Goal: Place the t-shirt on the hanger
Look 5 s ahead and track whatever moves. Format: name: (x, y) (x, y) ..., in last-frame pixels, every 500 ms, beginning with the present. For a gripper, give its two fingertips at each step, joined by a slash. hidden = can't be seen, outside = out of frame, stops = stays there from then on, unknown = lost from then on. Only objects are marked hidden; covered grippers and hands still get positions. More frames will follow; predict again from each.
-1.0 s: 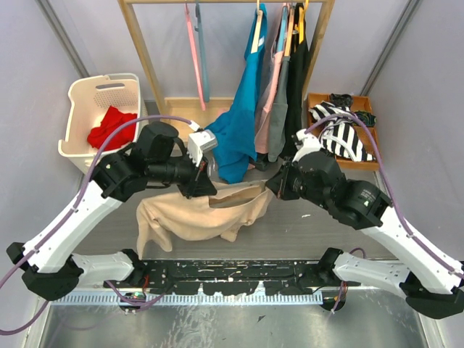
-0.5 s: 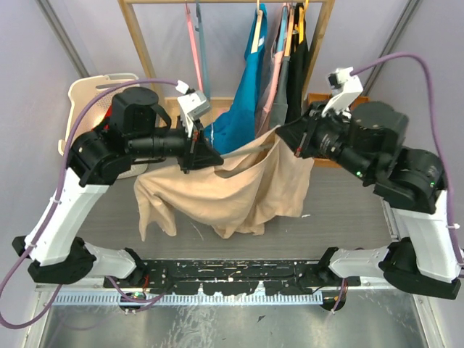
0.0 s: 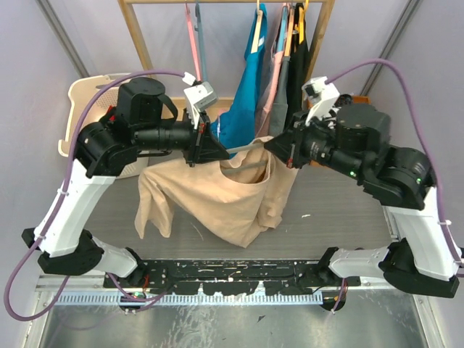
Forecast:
beige t-shirt: (220, 191) (222, 193) (223, 194) (224, 196) (225, 197) (226, 198) (228, 200) (229, 201) (230, 202) stops
grey hanger with metal hook: (219, 159) (221, 162) (224, 165) (226, 168) (229, 171) (231, 174) (234, 177) (237, 180) (239, 183) (242, 186) (244, 189)
robot's left gripper: (228, 153)/(228, 153) (226, 170)/(226, 170) (218, 193)/(218, 193) (213, 201)/(213, 201) (213, 206)/(213, 206) (214, 209)/(214, 209) (217, 209)/(217, 209) (216, 201)/(217, 206) (199, 182)/(205, 192) (151, 161)/(168, 171) (161, 163)/(181, 182)
robot's right gripper: (267, 144)/(267, 144) (254, 167)/(258, 165) (246, 189)/(256, 181) (254, 201)/(264, 190) (257, 203)/(268, 189) (250, 210)/(259, 193) (245, 216)/(249, 205) (248, 214)/(248, 212) (263, 205)/(265, 203) (284, 201)/(286, 199) (293, 207)/(294, 204)

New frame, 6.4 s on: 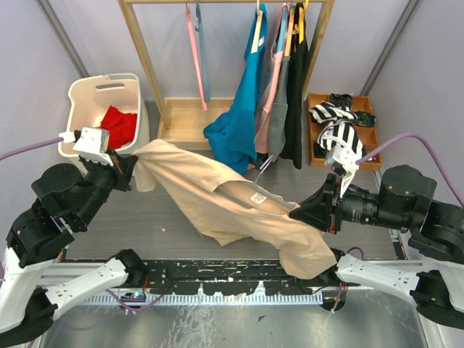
beige t-shirt: (236, 209) (240, 213) (242, 216) (241, 216) (241, 217) (237, 217) (232, 216) (226, 214) (221, 212) stops
grey hanger with metal hook: (251, 197) (247, 195) (244, 194) (242, 194) (242, 196) (237, 195) (224, 190) (212, 185) (202, 181) (202, 178) (202, 175)
robot's left gripper: (135, 154)/(135, 154) (122, 155)/(137, 157) (146, 155)/(166, 165) (169, 162)/(173, 165) (164, 156)/(164, 156) (154, 146)/(164, 151) (183, 150)/(193, 164) (194, 155)/(205, 167) (201, 147)/(212, 157) (208, 136)/(208, 136) (212, 106)/(212, 106)
robot's right gripper: (288, 211)/(289, 208) (287, 210)/(287, 208) (279, 209)/(280, 206) (278, 209)/(279, 207) (278, 211)/(279, 208) (278, 210)/(279, 208) (254, 198)/(255, 196) (242, 192)/(243, 190) (239, 192)/(240, 190) (234, 172)/(235, 169) (240, 152)/(247, 137)

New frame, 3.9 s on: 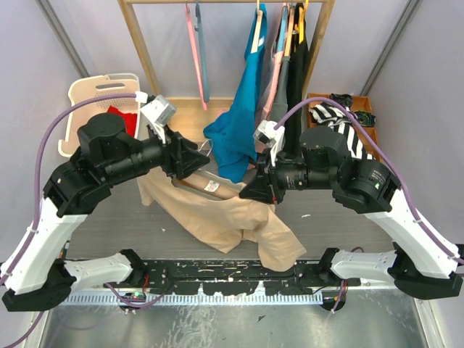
beige t-shirt: (221, 212) (221, 211) (221, 210) (220, 209) (220, 207) (220, 206) (220, 205) (219, 203) (219, 202) stops
grey hanger with metal hook: (202, 181) (202, 178) (202, 176) (202, 173) (203, 170) (203, 167) (203, 165) (203, 162) (204, 159) (204, 156) (204, 154)
robot's left gripper: (199, 147)/(210, 158) (208, 143)/(208, 143) (211, 112)/(211, 112) (208, 90)/(208, 90) (181, 56)/(181, 56) (186, 53)/(186, 53) (191, 55)/(191, 55) (197, 54)/(197, 54) (200, 58)/(200, 58) (201, 61)/(201, 61) (203, 72)/(203, 72)
robot's right gripper: (240, 193)/(242, 191) (233, 177)/(235, 174) (239, 152)/(241, 147) (256, 142)/(275, 116) (300, 146)/(319, 118) (268, 167)/(282, 138) (278, 168)/(291, 137) (265, 161)/(278, 133) (266, 133)/(266, 132) (271, 131)/(273, 129) (283, 144)/(296, 126)

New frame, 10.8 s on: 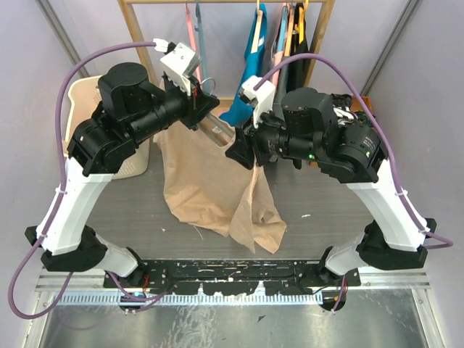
beige t-shirt: (216, 185) (217, 187) (219, 189) (220, 191) (221, 193) (223, 196) (224, 198) (225, 200) (227, 202) (228, 204) (230, 206)
grey hanger with metal hook: (207, 122) (208, 125) (209, 129) (210, 132) (210, 136) (211, 139) (212, 143) (213, 146) (213, 150) (214, 153) (215, 157)
robot's left gripper: (218, 99)/(218, 99) (201, 94)/(212, 103) (179, 105)/(190, 113) (221, 153)/(228, 159) (234, 144)/(242, 150) (238, 145)/(247, 150) (247, 147)/(247, 147) (239, 140)/(239, 140) (229, 138)/(229, 138) (224, 136)/(224, 136) (224, 134)/(224, 134)
robot's right gripper: (227, 152)/(237, 142) (235, 164)/(244, 155) (253, 173)/(262, 165) (252, 174)/(261, 165) (251, 174)/(260, 166) (250, 174)/(259, 165) (250, 174)/(259, 165) (249, 174)/(258, 166) (244, 173)/(263, 160) (240, 180)/(260, 167) (228, 186)/(246, 174)

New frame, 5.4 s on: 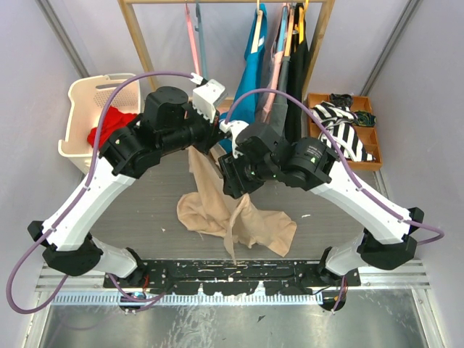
grey hanger with metal hook: (215, 159) (215, 161) (215, 163) (215, 164) (215, 166) (215, 167) (215, 169) (215, 170) (215, 172) stops
robot's left gripper: (223, 133)/(223, 133) (222, 131)/(223, 131) (198, 109)/(207, 116) (204, 161)/(212, 166) (222, 155)/(231, 160) (229, 155)/(237, 159) (240, 159)/(241, 159) (236, 156)/(236, 156) (219, 149)/(219, 149) (217, 140)/(217, 140) (219, 142)/(219, 142)
robot's right gripper: (226, 191)/(239, 183) (228, 187)/(239, 181) (232, 191)/(243, 185) (239, 193)/(249, 187) (237, 192)/(247, 186) (238, 192)/(248, 186) (239, 191)/(249, 185) (238, 192)/(248, 186) (234, 191)/(261, 181) (235, 179)/(260, 174) (220, 191)/(238, 186)

